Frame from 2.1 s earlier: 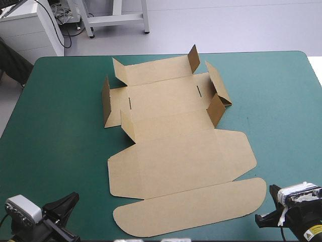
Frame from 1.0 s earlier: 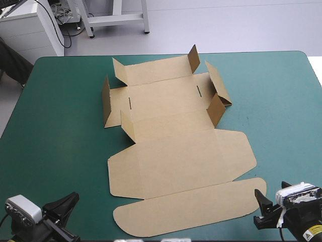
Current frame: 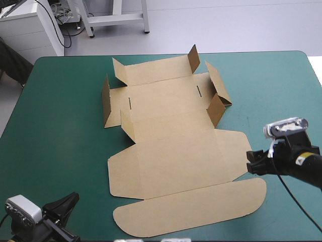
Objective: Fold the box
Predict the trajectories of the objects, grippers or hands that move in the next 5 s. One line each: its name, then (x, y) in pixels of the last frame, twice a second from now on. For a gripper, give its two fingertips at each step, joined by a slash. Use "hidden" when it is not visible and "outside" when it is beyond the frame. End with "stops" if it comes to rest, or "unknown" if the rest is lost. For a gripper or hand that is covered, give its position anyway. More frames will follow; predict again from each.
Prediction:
brown cardboard box: (179, 145) (179, 145) (179, 145) (186, 146) (181, 157) (167, 171) stops
right gripper: (252, 153)/(274, 145) (237, 108)/(251, 102) (211, 101)/(225, 97) (214, 111)/(221, 109) (197, 115)/(199, 113) (170, 119)/(170, 117) (171, 120)/(172, 116) (176, 110)/(180, 99) (207, 96)/(215, 87) (256, 136)/(261, 133) (272, 189)/(274, 186)

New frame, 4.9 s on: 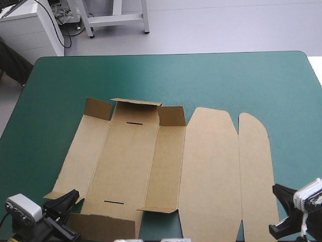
brown cardboard box: (168, 171) (168, 171) (168, 171) (168, 171) (168, 171) (168, 171) (168, 171) (168, 171) (169, 171) (171, 171) (174, 163)
left gripper: (74, 190)/(78, 193) (72, 189)/(80, 194) (65, 186)/(86, 197) (59, 159)/(79, 168) (59, 145)/(70, 151) (61, 148)/(59, 152) (68, 154)/(62, 157) (78, 157)/(71, 160) (92, 162)/(83, 163) (93, 164)/(89, 164) (96, 144)/(94, 143)
right gripper: (273, 188)/(275, 185) (267, 196)/(269, 194) (267, 197)/(269, 195) (265, 197)/(268, 195) stops

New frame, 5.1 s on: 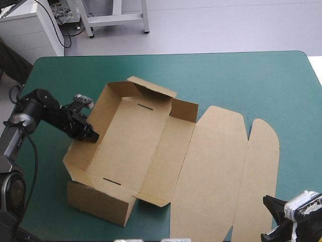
brown cardboard box: (174, 161) (193, 158) (177, 163) (159, 167) (158, 165) (158, 163) (158, 162) (156, 162) (155, 161) (154, 162) (152, 164)
left gripper: (97, 139)/(95, 138) (126, 115)/(124, 114) (136, 109)/(135, 109) (145, 103)/(145, 106) (144, 100)/(144, 103) (147, 99)/(146, 102) (146, 99)/(145, 101) (142, 97)/(142, 99) (138, 95)/(138, 97) (137, 94)/(137, 97) (135, 98)/(135, 100)
right gripper: (264, 198)/(266, 196) (264, 198)/(266, 196) (264, 197)/(266, 195) (264, 196)/(267, 194) (265, 196)/(267, 194) (265, 196)/(267, 194) (266, 195)/(269, 193) (268, 193)/(272, 190) (270, 190)/(274, 188) (259, 195)/(277, 188) (252, 188)/(272, 182)

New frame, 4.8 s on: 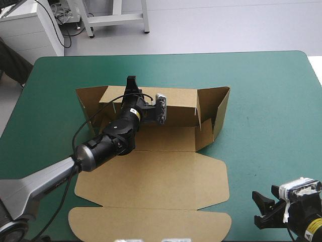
brown cardboard box: (152, 164) (151, 166) (151, 166) (151, 166) (151, 166) (150, 167) stops
right gripper: (254, 193)/(273, 187) (250, 176)/(270, 170) (243, 136)/(264, 131) (226, 107)/(243, 102) (212, 91)/(225, 86) (210, 103)/(222, 99) (203, 111)/(213, 108) (194, 120)/(204, 116) (192, 131)/(203, 129) (184, 134)/(197, 131) (184, 128)/(197, 124)

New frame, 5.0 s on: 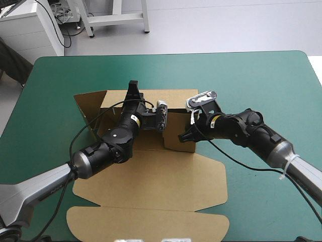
brown cardboard box: (147, 167) (150, 165) (151, 162) (151, 160) (150, 159) (151, 158) (173, 158) (190, 151) (193, 142) (194, 143) (197, 152)
left gripper: (136, 98)/(136, 100) (136, 97)/(136, 100) (135, 97)/(135, 99) (140, 97)/(140, 103) (147, 98)/(146, 108) (149, 95)/(147, 107) (105, 73)/(105, 84) (80, 75)/(80, 84) (75, 108)/(76, 111) (66, 137)/(69, 138) (60, 152)/(64, 153)
right gripper: (184, 128)/(197, 124) (185, 121)/(198, 118) (188, 117)/(195, 115) (188, 114)/(192, 113) (186, 112)/(189, 110) (190, 109)/(193, 108) (207, 104)/(210, 103) (222, 92)/(225, 92) (221, 82)/(224, 82) (219, 85)/(222, 85) (218, 92)/(221, 92)

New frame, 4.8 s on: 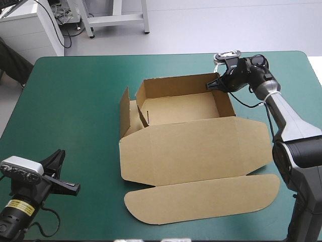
brown cardboard box: (196, 149) (198, 158) (195, 161) (194, 162) (194, 162) (194, 162) (198, 158) (209, 141) (211, 134) (210, 128) (205, 129)
left gripper: (60, 150)/(64, 151) (60, 156)/(64, 157) (60, 157)/(64, 158) (60, 157)/(64, 158) (57, 158)/(66, 160) (51, 160)/(74, 165) (56, 158)/(76, 163) (60, 139)/(76, 144) (58, 120)/(74, 122) (70, 113)/(85, 114) (100, 110)/(111, 115)
right gripper: (220, 90)/(223, 90) (216, 96)/(219, 95) (211, 99)/(220, 96) (210, 98)/(222, 94) (209, 100)/(222, 97) (210, 110)/(220, 106) (219, 103)/(222, 102) (242, 78)/(246, 77) (250, 71)/(254, 70) (258, 69)/(261, 68) (255, 69)/(258, 69)

